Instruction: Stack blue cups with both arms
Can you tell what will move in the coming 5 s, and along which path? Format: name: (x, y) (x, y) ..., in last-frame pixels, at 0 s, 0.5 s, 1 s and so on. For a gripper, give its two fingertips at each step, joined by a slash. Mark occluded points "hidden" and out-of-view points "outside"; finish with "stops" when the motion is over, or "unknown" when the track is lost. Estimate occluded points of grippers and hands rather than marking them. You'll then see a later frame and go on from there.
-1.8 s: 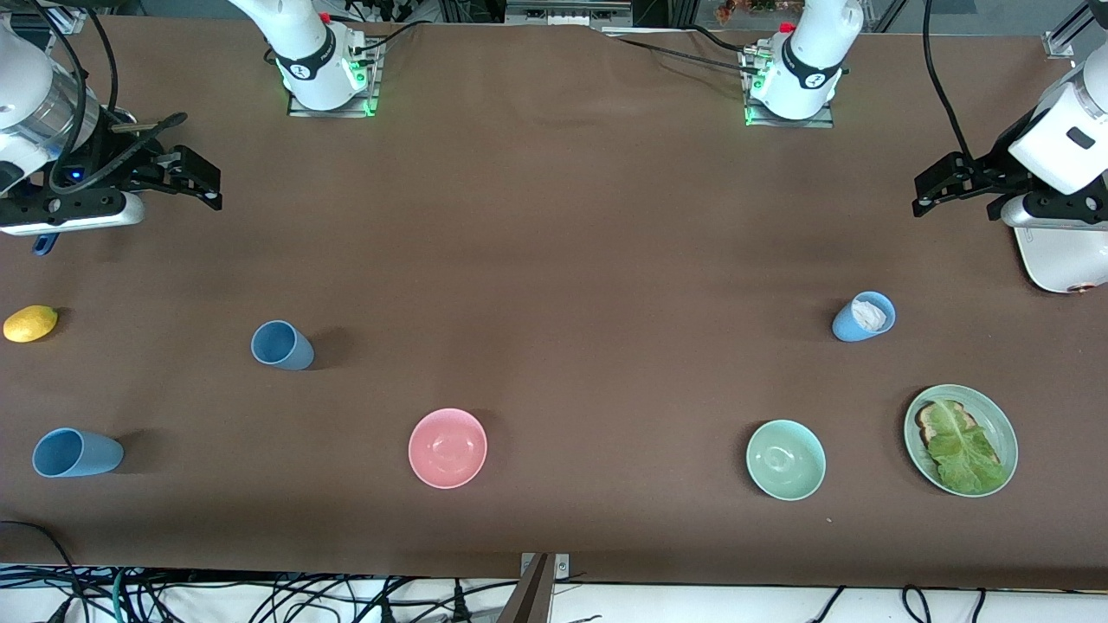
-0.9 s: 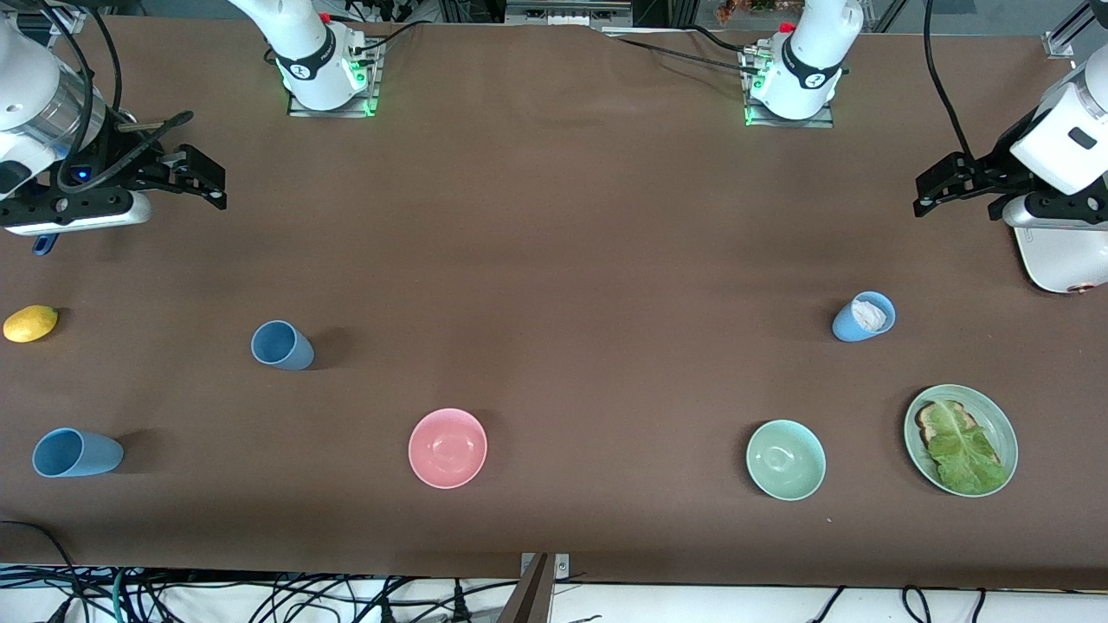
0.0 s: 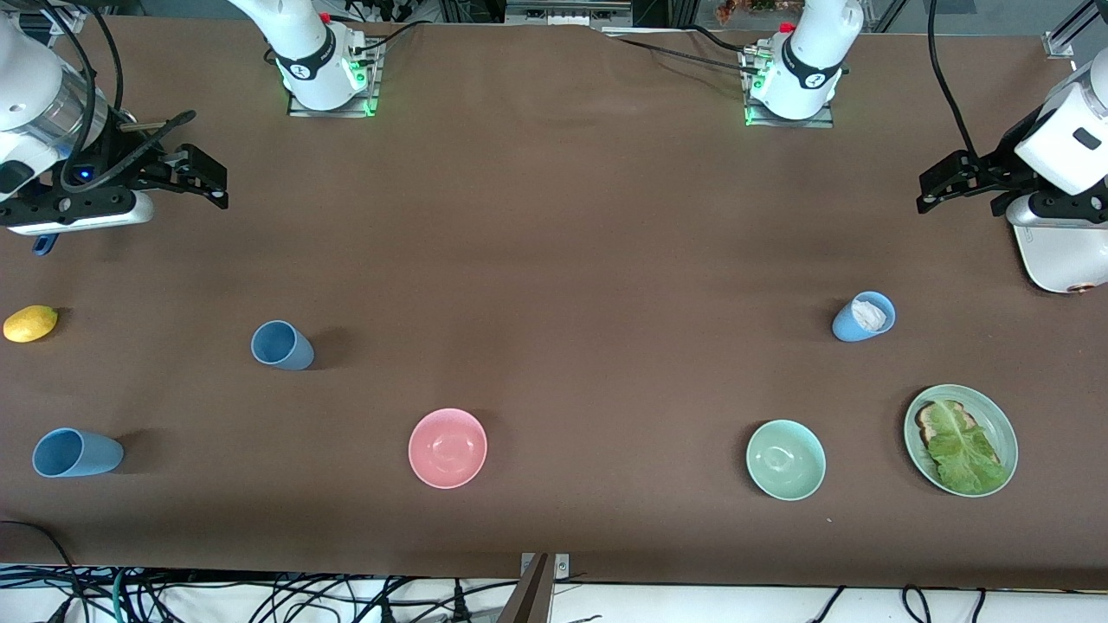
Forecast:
blue cup with white contents: (864, 317) (864, 317) (864, 317) (864, 317) (864, 317) (864, 317) (864, 317) (864, 317) (864, 317) (859, 315) (828, 315)
robot's left gripper: (921, 206)/(990, 209) (920, 205)/(989, 208) (918, 205)/(986, 208) (918, 215)/(986, 217) (940, 226)/(1008, 224) (958, 284)/(1018, 288) (904, 309)/(956, 314) (872, 316)/(919, 322) (866, 317)/(889, 321) (871, 320)/(874, 321) (852, 322)/(855, 323)
robot's right gripper: (152, 212)/(222, 204) (152, 212)/(222, 204) (152, 212)/(223, 204) (152, 212)/(223, 204) (152, 212)/(223, 204) (152, 212)/(222, 204) (148, 212)/(219, 205) (147, 209)/(218, 202) (146, 209)/(216, 202) (134, 249)/(202, 241) (170, 321)/(231, 313)

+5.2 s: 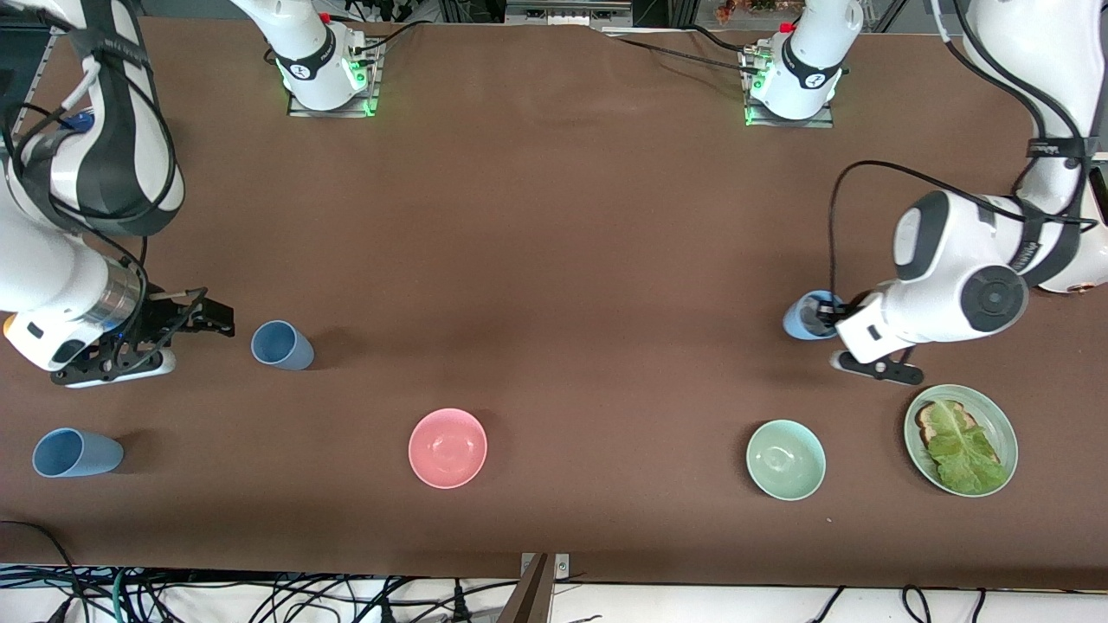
blue cup with white contents: (814, 315) (652, 286) hidden hidden hidden hidden (596, 279) stops
empty blue cup: (282, 344) (282, 344) (282, 344) (282, 344) (282, 344) (289, 347) (341, 330) (444, 292) (547, 255) (594, 245) (602, 252)
robot's left gripper: (827, 321)/(830, 322) (671, 289)/(674, 290) (613, 281)/(616, 281) (606, 284)/(611, 284) (591, 268)/(628, 271) (625, 238)/(680, 239) (770, 222)/(837, 218) (873, 233)/(943, 235) (888, 222)/(956, 226) stops
robot's right gripper: (170, 340)/(228, 331) (193, 369)/(246, 360) (212, 361)/(262, 353) (223, 350)/(270, 343) (244, 346)/(263, 343) (256, 350)/(258, 350) (297, 344)/(300, 344) (430, 297)/(433, 297) (535, 239)/(538, 239) (573, 234)/(575, 234) (578, 242)/(580, 243)

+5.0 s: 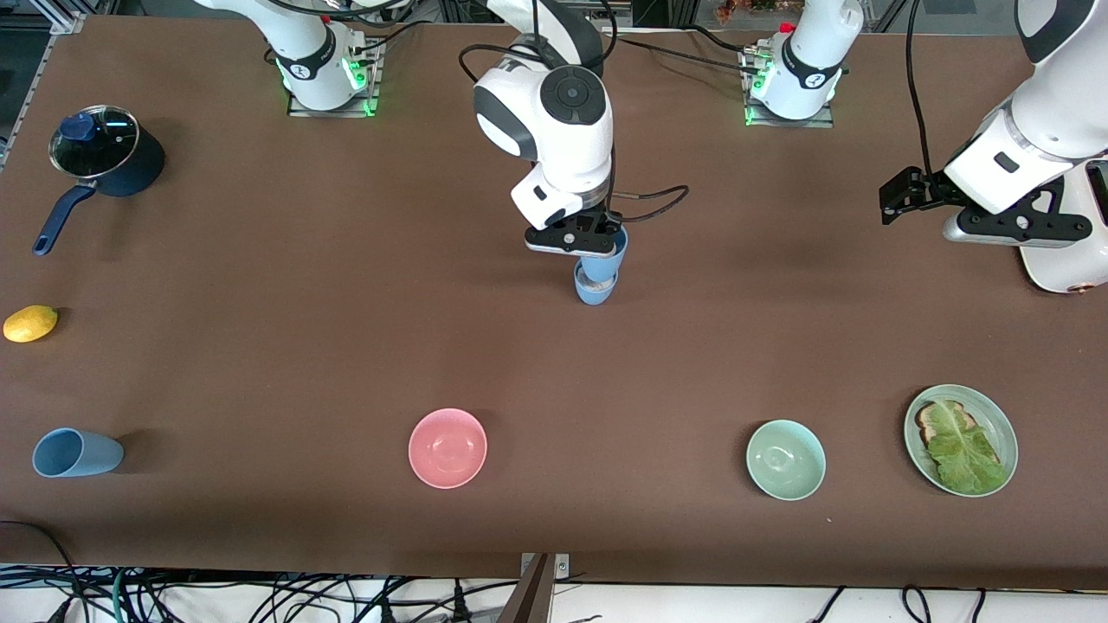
robot's right gripper: (578, 243)/(580, 243) (575, 251)/(578, 251) (550, 264)/(584, 270) (403, 259)/(465, 260) (218, 222)/(288, 211) (137, 215)/(208, 199) stops

